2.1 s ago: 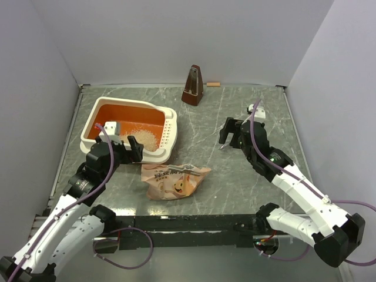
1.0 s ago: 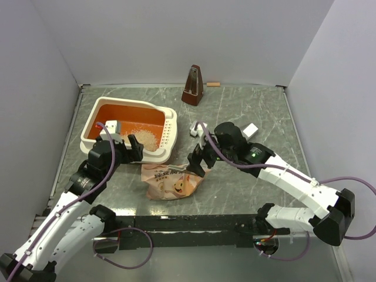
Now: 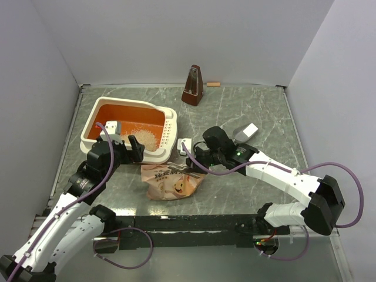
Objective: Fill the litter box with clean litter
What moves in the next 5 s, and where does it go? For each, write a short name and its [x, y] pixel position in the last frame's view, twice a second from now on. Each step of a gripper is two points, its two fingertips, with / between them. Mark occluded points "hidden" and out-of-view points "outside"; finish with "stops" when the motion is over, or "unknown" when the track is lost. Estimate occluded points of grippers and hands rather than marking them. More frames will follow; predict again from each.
long flat bag clip: [184, 171] [195, 147] [230, 147] [244, 161] [243, 172] stops
robot's left gripper: [123, 146]/[143, 146] [123, 146]/[143, 146] [123, 146]/[144, 146] [124, 146]/[144, 147] [124, 146]/[144, 147] [124, 146]/[144, 147] [124, 146]/[144, 147] [124, 146]/[145, 147] [132, 149]/[151, 152] [135, 155]/[149, 156] [139, 151]/[153, 152]
robot's right gripper: [186, 170]/[186, 169] [196, 151]/[196, 151] [241, 139]/[243, 139] [244, 164]/[246, 164] [239, 162]/[250, 169] [217, 132]/[229, 135] [185, 134]/[195, 138] [162, 119]/[162, 119] [151, 130]/[151, 130] [149, 119]/[149, 119] [159, 118]/[159, 118]

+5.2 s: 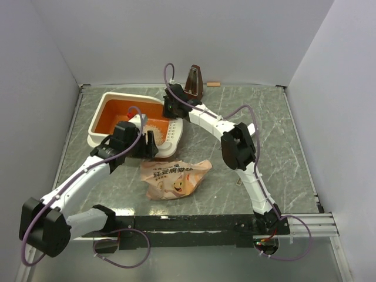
cream and orange litter box: [136, 125] [149, 120] [153, 119] stops
robot's left gripper: [144, 149]/[157, 150] [162, 145]/[173, 146] [167, 132]/[180, 135] [137, 157]/[151, 152] [136, 177]/[144, 165] [140, 176]/[149, 162] [145, 169]/[151, 161] [148, 154]/[148, 154] [153, 150]/[153, 150] [156, 156]/[156, 156] [156, 156]/[156, 156]
robot's right gripper: [164, 116]/[164, 116] [182, 115]/[182, 115] [186, 113]/[193, 113] [195, 128]/[204, 126] [193, 140]/[203, 138] [191, 142]/[201, 139] [191, 145]/[200, 142] [187, 149]/[196, 146] [178, 154]/[184, 142] [169, 153]/[167, 136] [171, 168]/[166, 152]

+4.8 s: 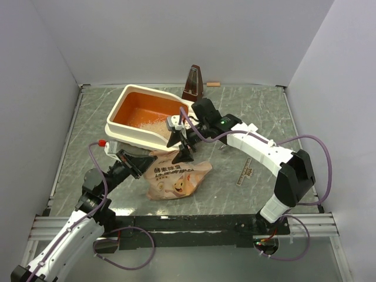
peach cat litter bag: [173, 176] [174, 176] [177, 160] [173, 163] stops
robot's left gripper: [156, 156]/[156, 156] [157, 156]/[157, 156] [119, 138]/[133, 134] [112, 147]/[128, 142] [112, 151]/[128, 145] [115, 148]/[132, 145] [116, 148]/[134, 146] [122, 151]/[139, 150] [124, 150]/[141, 150] [127, 152]/[144, 152] [128, 152]/[145, 152]
robot's right gripper: [171, 163]/[167, 148] [163, 162]/[163, 162] [166, 140]/[166, 140] [156, 146]/[156, 146] [148, 150]/[153, 141] [198, 139]/[210, 129] [205, 142]/[217, 136] [194, 146]/[202, 141] [190, 152]/[197, 148] [187, 162]/[192, 157] [186, 162]/[186, 162]

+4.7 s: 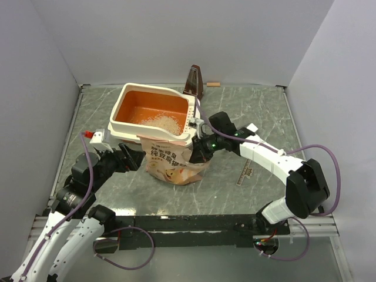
metal scoop: [241, 135] [241, 135] hidden hidden [241, 135] [241, 135] [241, 135] [242, 134] [232, 127] [195, 118] [179, 128]
robot's left gripper: [127, 152]/[144, 152] [128, 152]/[145, 152] [128, 152]/[145, 153] [130, 152]/[147, 154] [127, 148]/[145, 150] [126, 149]/[144, 151] [126, 150]/[144, 152] [126, 150]/[144, 152] [127, 150]/[145, 152] [117, 126]/[137, 128] [127, 127]/[146, 129]
robot's right gripper: [189, 163]/[189, 163] [188, 161]/[188, 161] [187, 157]/[191, 152] [200, 138]/[216, 128] [226, 137]/[244, 142] [224, 141]/[239, 150] [221, 142]/[233, 151] [224, 146]/[228, 149] [228, 142]/[232, 143] [211, 140]/[215, 137] [203, 147]/[206, 143]

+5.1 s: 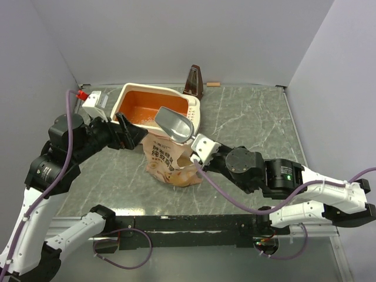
metal scoop: [179, 127] [172, 144] [167, 154] [167, 156] [166, 153] [152, 146] [152, 153] [153, 153] [157, 147] [159, 144] [160, 144]
robot's left gripper: [128, 128]/[147, 131] [134, 132]/[151, 137] [144, 138]/[156, 145] [151, 148]/[155, 154] [150, 150]/[150, 150] [134, 146]/[134, 146] [135, 154]/[135, 154] [137, 154]/[137, 154] [140, 147]/[140, 148] [143, 144]/[143, 144] [143, 145]/[143, 145]
robot's right gripper: [203, 146]/[206, 141] [199, 158]/[200, 152] [199, 165]/[201, 160] [200, 165]/[202, 159] [199, 173]/[205, 153] [192, 146]/[204, 128] [187, 129]/[194, 121] [191, 140]/[190, 133] [192, 142]/[190, 135] [188, 148]/[186, 140] [185, 148]/[183, 140]

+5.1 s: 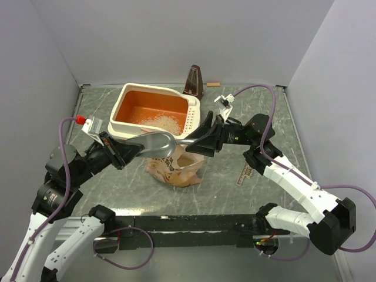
peach cat litter bag: [172, 160] [172, 160] [172, 160] [172, 160] [172, 160] [172, 160] [173, 161] [173, 163] [174, 167] [173, 168] [166, 169]
metal scoop: [160, 144] [160, 145] [160, 148] [167, 146] [193, 132] [211, 151] [217, 167] [216, 171] [214, 165] [213, 153] [210, 154]
robot's left gripper: [143, 145]/[143, 145] [143, 145]/[143, 145] [142, 145]/[143, 146] [138, 143]/[150, 149] [133, 134]/[150, 146] [147, 121]/[159, 144] [161, 120]/[166, 143] [167, 133]/[169, 147] [169, 158]/[169, 158] [156, 152]/[156, 152] [153, 157]/[153, 157]
robot's right gripper: [185, 147]/[184, 140] [185, 146]/[183, 141] [183, 146]/[183, 143] [189, 148]/[190, 145] [214, 139]/[217, 137] [230, 157]/[233, 155] [237, 172]/[239, 170] [235, 177]/[238, 174] [229, 170]/[232, 168] [230, 157]/[234, 155] [225, 156]/[228, 154]

